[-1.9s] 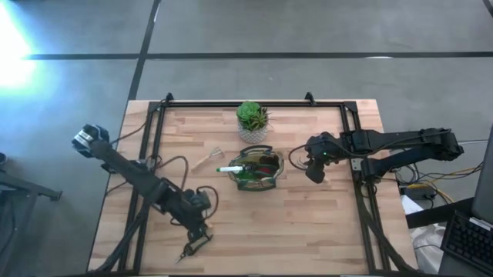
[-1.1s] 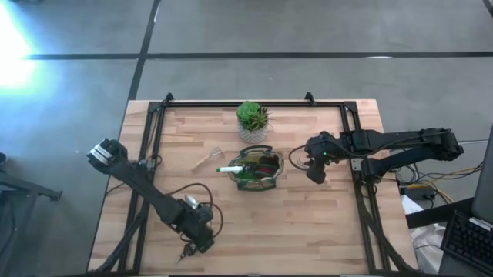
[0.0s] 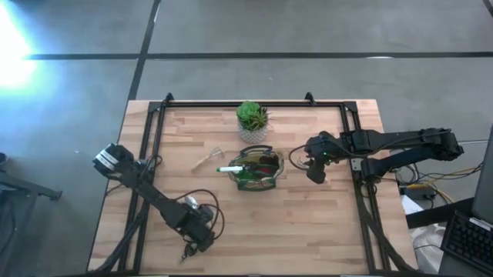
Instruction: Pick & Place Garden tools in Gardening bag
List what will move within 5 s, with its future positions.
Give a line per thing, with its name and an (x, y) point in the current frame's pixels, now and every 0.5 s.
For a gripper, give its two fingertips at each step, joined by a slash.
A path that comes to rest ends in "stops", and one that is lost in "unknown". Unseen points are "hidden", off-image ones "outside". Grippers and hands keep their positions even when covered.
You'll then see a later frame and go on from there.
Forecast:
green-handled pruning shears: (192, 245) (188, 241) (193, 229) (220, 201) (235, 176) (237, 168) (239, 162) stops
robot's left gripper: (198, 231)/(200, 234) (198, 230)/(199, 232) (208, 219)/(208, 221) (229, 197)/(229, 198) (236, 171)/(236, 173) (238, 160)/(238, 162) stops
robot's right gripper: (305, 163)/(306, 157) (305, 163)/(306, 157) (304, 163)/(306, 157) (303, 163)/(305, 157) (293, 161)/(293, 155) (281, 167)/(280, 160) (284, 187)/(282, 179) (275, 194)/(272, 186) (250, 189)/(249, 180) (244, 182)/(244, 174) (241, 180)/(242, 171)

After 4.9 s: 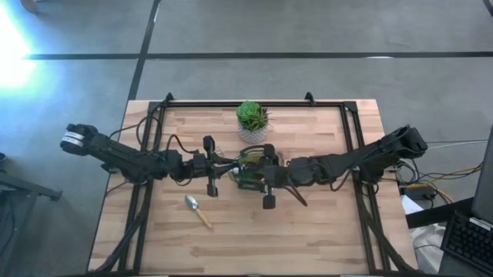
green-handled pruning shears: (240, 162) (240, 162) (240, 162) (241, 162) (257, 163) (285, 159) (293, 157) (289, 156) stops
robot's right gripper: (241, 180)/(242, 171) (238, 179)/(238, 171) (236, 177)/(236, 171) (236, 175)/(236, 174) (252, 169)/(252, 168) (283, 165)/(283, 164) (289, 161)/(289, 160) (285, 159)/(285, 159) stops

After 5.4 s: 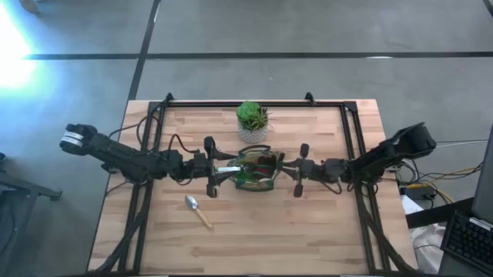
robot's right gripper: (276, 166)/(277, 165) (274, 167)/(274, 167) (274, 166)/(274, 165) (273, 167)/(274, 163) (272, 168)/(274, 161) (273, 168)/(275, 161) (278, 167)/(280, 160) (281, 167)/(284, 159) (290, 164)/(293, 156) (301, 163)/(303, 157) (312, 166)/(316, 161)

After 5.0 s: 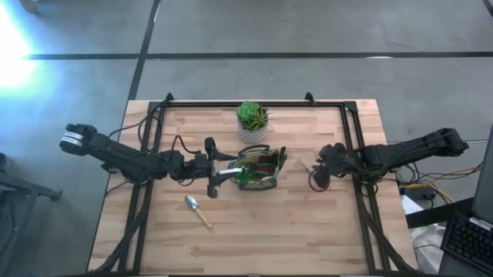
small wooden-handled rake: (313, 172) (313, 172) (313, 172) (313, 172) (313, 172) (316, 169) (316, 169) (311, 171) (307, 174) (301, 176) (295, 179)
robot's right gripper: (312, 166)/(316, 161) (313, 171)/(317, 166) (312, 172)/(316, 167) (310, 173)/(313, 167) (308, 173)/(312, 167) (312, 172)/(313, 171) (314, 171)/(315, 169) (311, 164)/(312, 162) (302, 174)/(303, 172) (294, 189)/(295, 187) (288, 186)/(290, 185)

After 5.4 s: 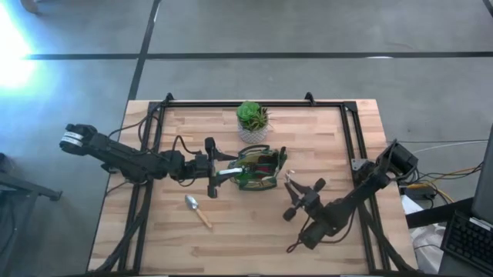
green gardening bag: (257, 168) (257, 168) (257, 168) (257, 168) (257, 168) (257, 168) (257, 170) (259, 173) (261, 176) (262, 178) (264, 180)
green and white spray bottle: (236, 172) (236, 172) (236, 172) (236, 172) (236, 172) (237, 172) (239, 177) (243, 185) (247, 191) (252, 195) (256, 199)
small wooden-handled rake: (290, 181) (290, 180) (290, 179) (289, 179) (289, 179) (289, 179) (289, 179) (288, 179) (293, 181) (300, 184) (308, 187)
robot's left gripper: (239, 158)/(240, 172) (237, 154)/(239, 167) (219, 143)/(223, 152) (219, 143)/(222, 150) (222, 148)/(225, 155) (230, 151)/(232, 158) (236, 158)/(237, 166) (238, 170)/(238, 177) (239, 180)/(238, 187) (243, 188)/(241, 195) (235, 178)/(234, 186)
robot's right gripper: (286, 182)/(288, 181) (285, 180)/(287, 178) (285, 180)/(287, 179) (285, 180)/(287, 179) (285, 180)/(286, 179) (285, 180)/(286, 179) (285, 180)/(286, 179) (285, 180)/(286, 179) (288, 181)/(289, 179) (299, 183)/(301, 181) (304, 189)/(305, 188)

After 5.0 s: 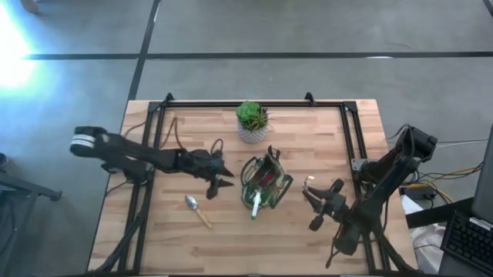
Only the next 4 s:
small wooden-handled rake: (308, 187) (301, 188) (300, 188) (295, 188) (289, 188) (283, 189) (274, 182) (270, 176) (268, 175)
robot's left gripper: (235, 178)/(234, 186) (222, 147)/(224, 156) (224, 148)/(225, 157) (231, 152)/(230, 162) (236, 155)/(235, 165) stops
robot's right gripper: (304, 189)/(305, 188) (298, 191)/(300, 189) (297, 192)/(298, 190) (289, 196)/(289, 193) (289, 193)/(289, 190) (280, 189)/(281, 187) (275, 180)/(276, 179) (272, 175)/(274, 173) (271, 178)/(272, 176)

